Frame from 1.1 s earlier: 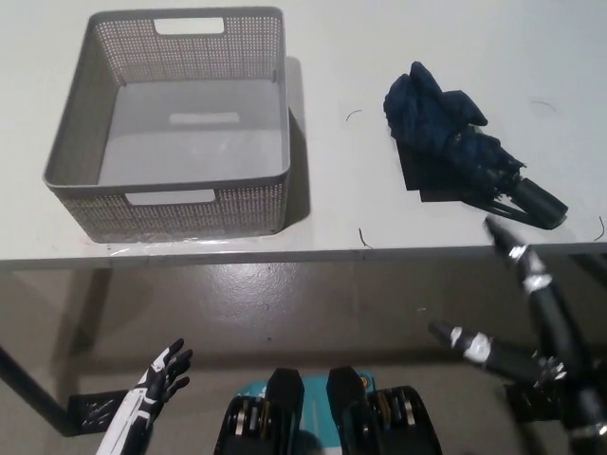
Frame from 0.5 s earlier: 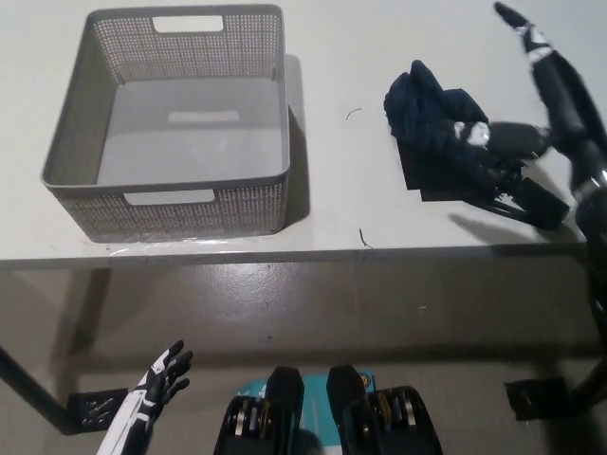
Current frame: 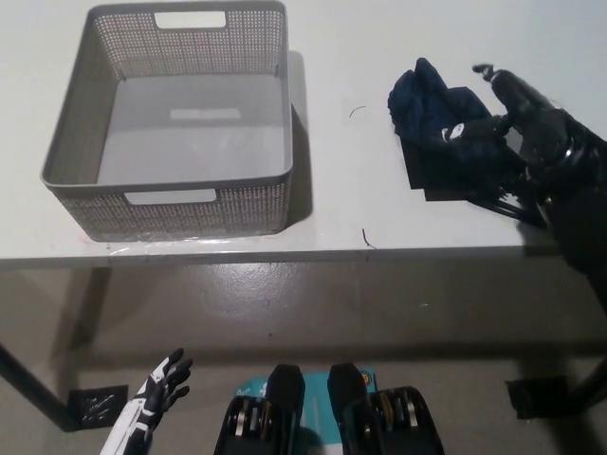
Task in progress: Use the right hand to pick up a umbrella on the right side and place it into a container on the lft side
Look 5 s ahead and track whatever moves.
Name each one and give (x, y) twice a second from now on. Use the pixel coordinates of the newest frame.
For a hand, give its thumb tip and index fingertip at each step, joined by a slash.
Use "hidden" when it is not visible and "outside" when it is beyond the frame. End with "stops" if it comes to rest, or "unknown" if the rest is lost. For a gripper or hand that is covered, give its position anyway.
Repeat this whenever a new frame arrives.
navy folded umbrella: (467, 144) (466, 144) (466, 142) (448, 101) (395, 5) hidden (121, 72) (182, 138) stops
left robot hand: (182, 350)/(192, 360) (185, 348)/(196, 359) (188, 343)/(198, 354) (188, 343)/(198, 354) (188, 352)/(198, 363) (193, 359)/(203, 370) (200, 362)/(209, 373) (216, 356)/(224, 368) (216, 355)/(224, 367) (215, 361)/(223, 372) (212, 360)/(221, 372)
right robot hand: (439, 137)/(474, 68) (444, 173)/(482, 117) (444, 181)/(477, 129) (429, 131)/(457, 89) (361, 23)/(394, 0) (172, 5)/(209, 0) (139, 114)/(154, 51) (172, 130)/(187, 43) (173, 46)/(224, 0) (300, 173)/(351, 91) (417, 328)/(485, 252)

